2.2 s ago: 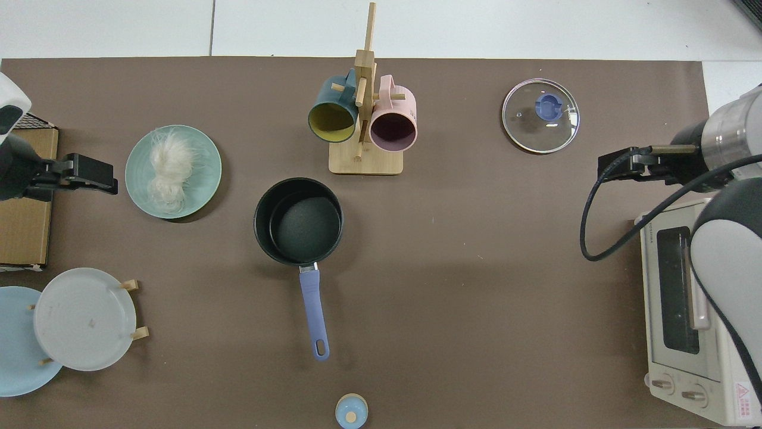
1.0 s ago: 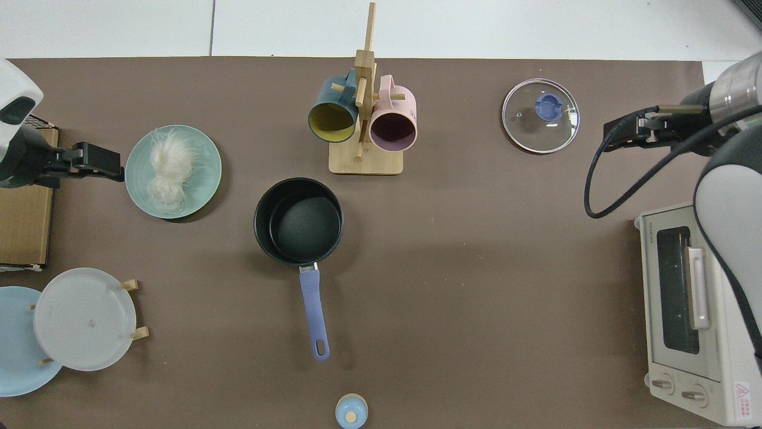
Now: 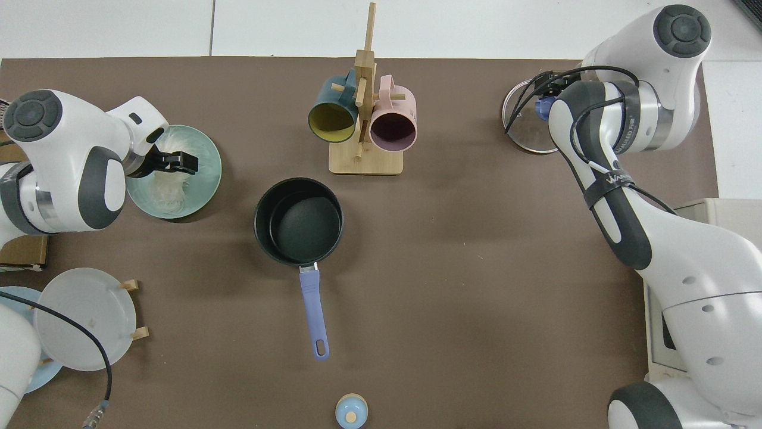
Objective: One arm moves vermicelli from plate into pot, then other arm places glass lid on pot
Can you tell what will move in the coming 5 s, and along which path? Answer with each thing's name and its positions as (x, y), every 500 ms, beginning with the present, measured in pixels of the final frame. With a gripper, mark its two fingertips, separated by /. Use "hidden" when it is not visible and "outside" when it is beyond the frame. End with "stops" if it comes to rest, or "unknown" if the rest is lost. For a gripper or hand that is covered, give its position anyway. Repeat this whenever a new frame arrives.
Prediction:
white vermicelli bundle: (170, 170) (170, 170) (167, 171) (194, 185) (284, 218) (301, 238) (301, 242) (301, 235) (300, 231) (300, 229) hidden
glass lid with blue knob: (541, 116) (541, 116) (541, 116) (541, 116) (543, 117) (545, 115) (558, 110) (594, 138) (497, 214) (378, 268) (334, 244)
robot's left gripper: (197, 175)/(155, 176) (190, 177)/(171, 176) (180, 172)/(162, 171) (213, 183)/(194, 182) (301, 211)/(282, 213) (312, 232)/(295, 235) (311, 236)/(292, 239) (291, 209)/(244, 218) (214, 188)/(160, 193) (124, 192)/(61, 196) (112, 204)/(49, 205)
robot's right gripper: (583, 99)/(542, 95) (581, 100)/(539, 97) (577, 103)/(536, 100) (574, 108)/(534, 104) (566, 111)/(538, 108) (565, 112)/(539, 110) (582, 104)/(552, 102) (636, 158)/(599, 157) (510, 230)/(471, 229) (373, 253)/(335, 250) (316, 231)/(283, 230)

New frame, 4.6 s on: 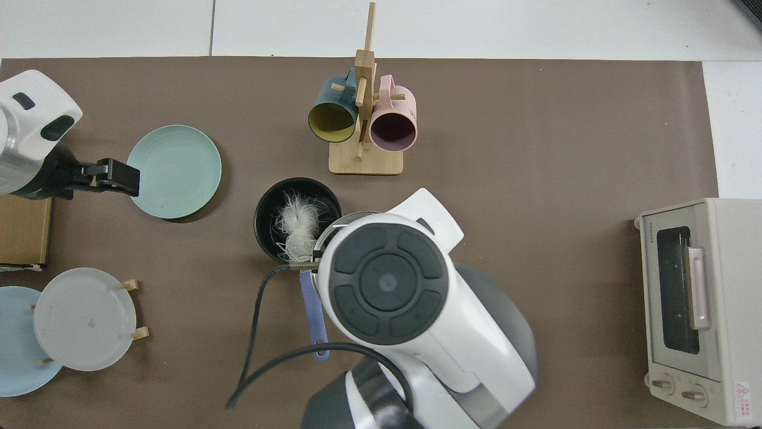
glass lid with blue knob: (368, 267) (322, 236) (300, 218) (294, 212) (292, 211) (294, 211) (296, 212) (302, 218) (305, 220) hidden (305, 220)
robot's right gripper: (356, 242)/(319, 240) (313, 224)/(281, 224) (308, 215)/(278, 216) (306, 212)/(275, 213) (307, 209)/(276, 210) (309, 210)/(278, 212) (311, 215)/(281, 217) (318, 218)/(288, 219) (323, 218)/(286, 221) (354, 199)/(301, 197) (551, 168)/(489, 159)

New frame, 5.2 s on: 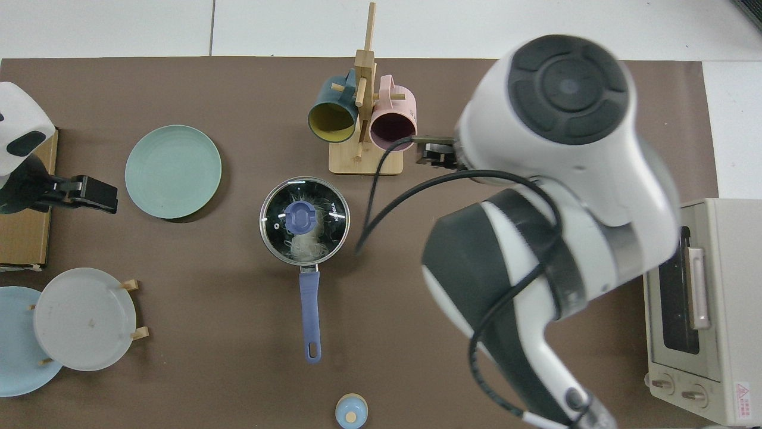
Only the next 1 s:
robot's right gripper: (630, 166)/(568, 161) (681, 182)/(623, 173) (673, 204)/(617, 196)

